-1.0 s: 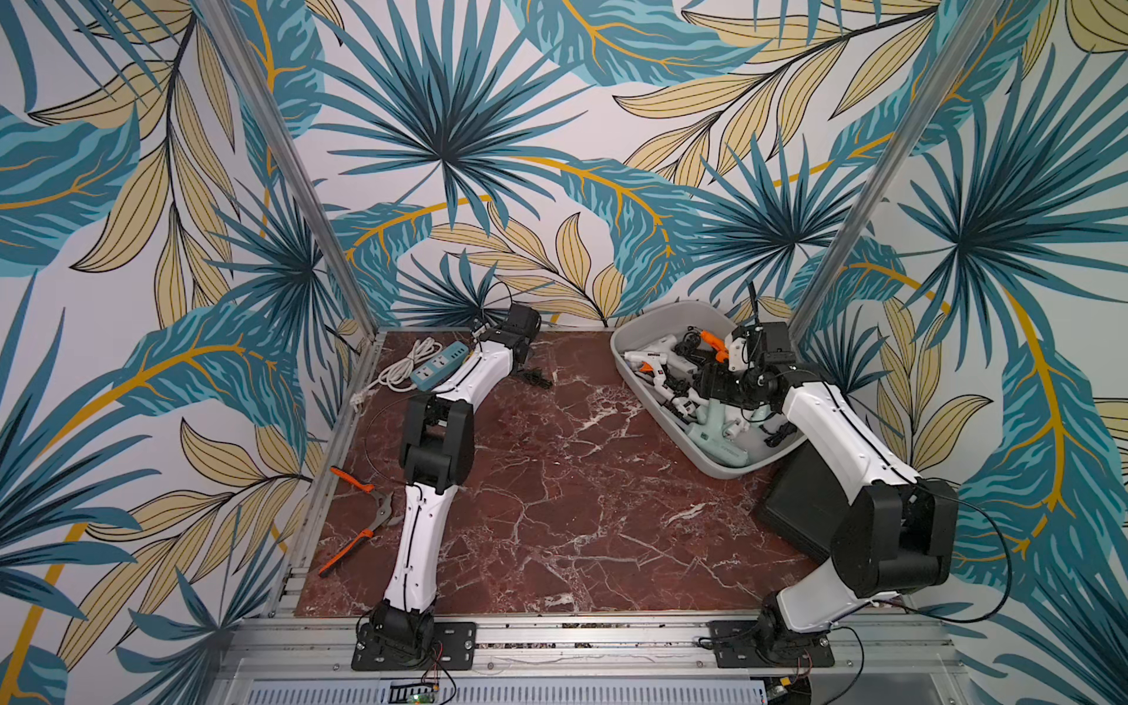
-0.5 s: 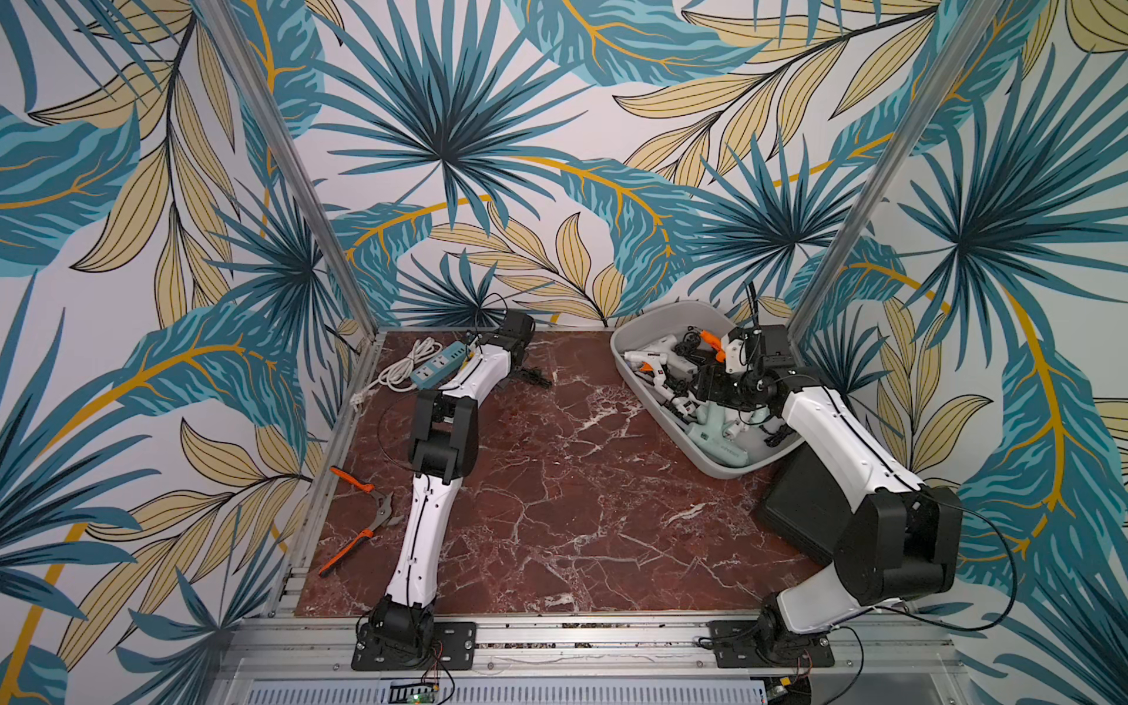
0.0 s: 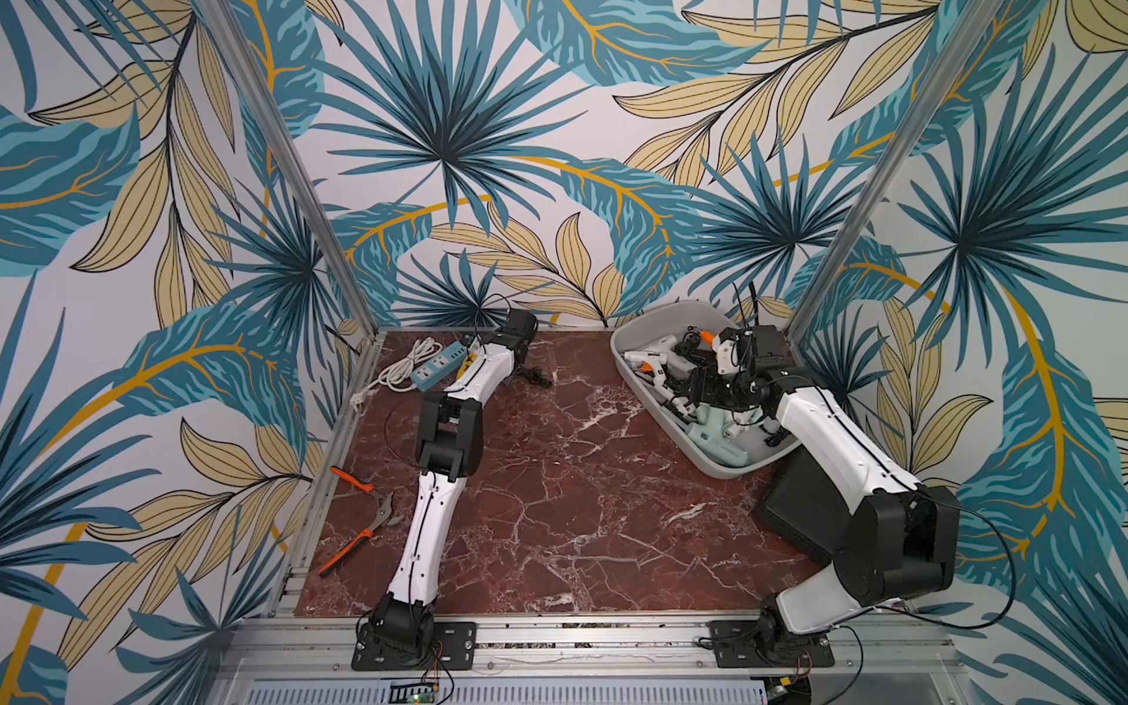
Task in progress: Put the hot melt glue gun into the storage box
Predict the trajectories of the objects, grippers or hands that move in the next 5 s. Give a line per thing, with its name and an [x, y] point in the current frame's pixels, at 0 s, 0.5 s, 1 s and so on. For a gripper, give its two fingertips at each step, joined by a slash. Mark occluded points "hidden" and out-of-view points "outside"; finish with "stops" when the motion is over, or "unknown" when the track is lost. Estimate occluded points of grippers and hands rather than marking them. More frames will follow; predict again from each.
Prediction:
yellow hot melt glue gun: [467, 368] [465, 370] hidden hidden [545, 286] [656, 271] [675, 305] [687, 314] [696, 324] [704, 327] [709, 340]
robot's left gripper: [495, 373]/[504, 357] [483, 395]/[489, 381] [480, 395]/[484, 383] [487, 385]/[496, 375] [558, 315]/[572, 313] [648, 299]/[661, 304] [667, 331]/[677, 338] [679, 341]/[688, 349] [682, 351]/[690, 359] [650, 343]/[683, 360] [608, 305]/[651, 318]
robot's right gripper: [682, 388]/[709, 394] [687, 386]/[714, 392] [691, 386]/[720, 393] [697, 387]/[727, 395] [712, 383]/[747, 395] [729, 378]/[767, 392] [733, 332]/[760, 347] [697, 320]/[713, 332] [701, 324]/[708, 329] [712, 318]/[719, 324] [714, 332]/[721, 338]

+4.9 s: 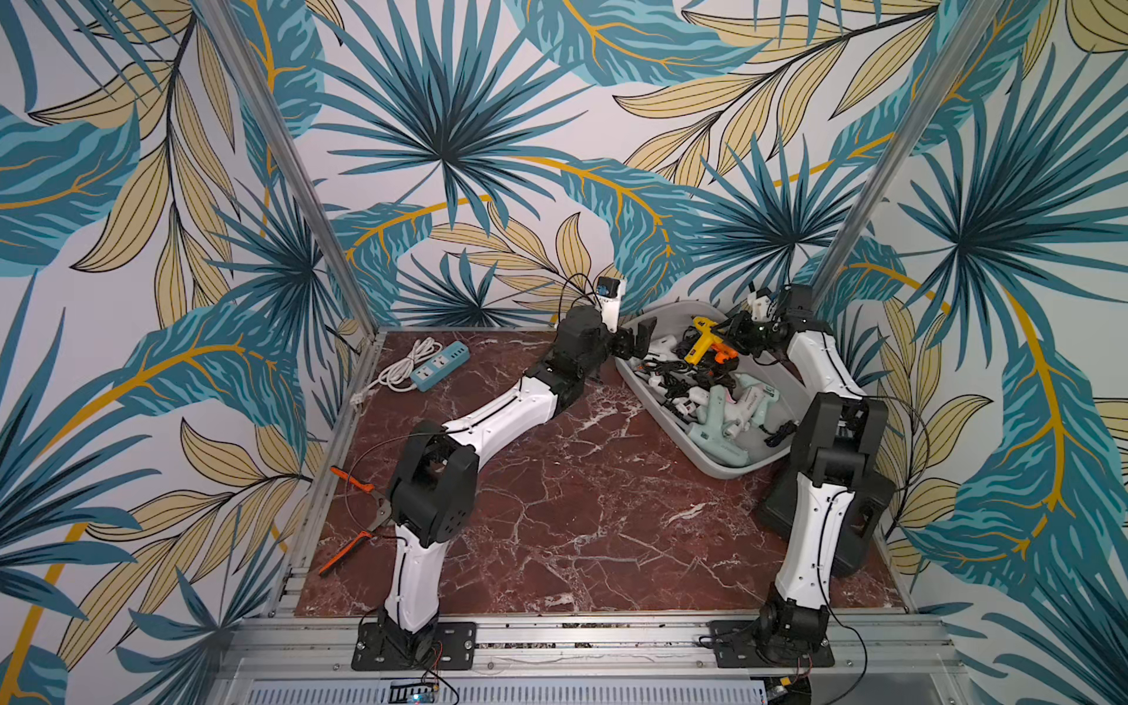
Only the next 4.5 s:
robot's left gripper: [615, 307]/[657, 321] [586, 341]/[629, 351] [546, 364]/[591, 369] [508, 392]/[553, 388] [452, 412]/[499, 400] [401, 436]/[451, 418] [364, 463]/[415, 444] [399, 444]/[446, 436] [422, 424]/[467, 425] [420, 416]/[464, 416]
robot's right gripper: [712, 330]/[719, 337] [717, 340]/[734, 353] [745, 364]/[757, 371] [707, 426]/[715, 429] [694, 429]/[702, 432] [698, 419]/[719, 427] [729, 412]/[776, 429] [725, 416]/[771, 427] [707, 415]/[751, 419] [708, 416]/[751, 420]

